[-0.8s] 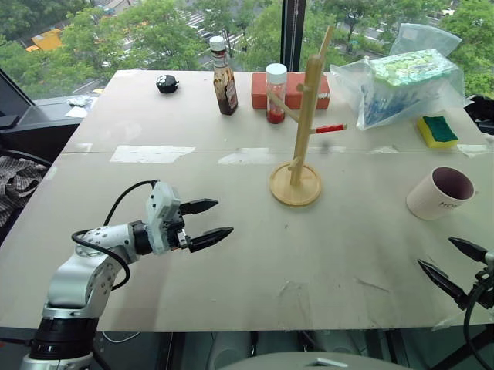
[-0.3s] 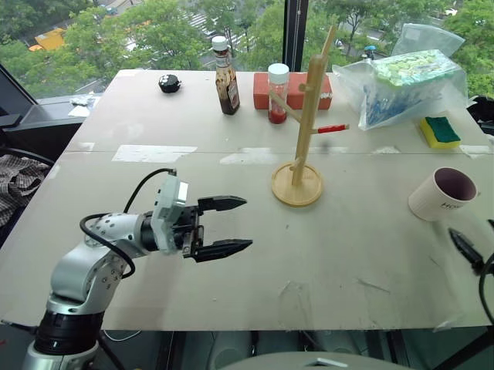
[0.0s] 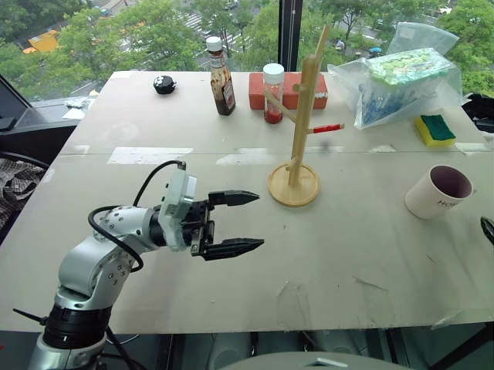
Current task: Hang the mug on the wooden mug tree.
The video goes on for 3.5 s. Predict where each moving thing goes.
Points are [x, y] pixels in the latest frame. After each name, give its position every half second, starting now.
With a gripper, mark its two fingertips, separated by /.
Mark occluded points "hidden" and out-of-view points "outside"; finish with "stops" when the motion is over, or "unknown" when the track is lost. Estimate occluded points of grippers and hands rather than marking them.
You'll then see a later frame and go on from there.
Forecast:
pale pink mug: [441, 193] [441, 193] [435, 190] [430, 183] [408, 170] [376, 162] [347, 160] [323, 160]
left gripper: [260, 197]/[265, 241] [259, 200]/[264, 244] [254, 201]/[260, 245] [251, 197]/[258, 240] [228, 189]/[236, 230] [210, 187]/[218, 226] [203, 189]/[213, 228] [199, 188]/[211, 226]
right gripper: [492, 211]/[482, 217] [487, 199]/[465, 202] [466, 196]/[454, 201] [454, 192]/[446, 198] [431, 175]/[425, 184] [394, 154]/[391, 166] [356, 135]/[354, 150] [332, 116]/[327, 135]

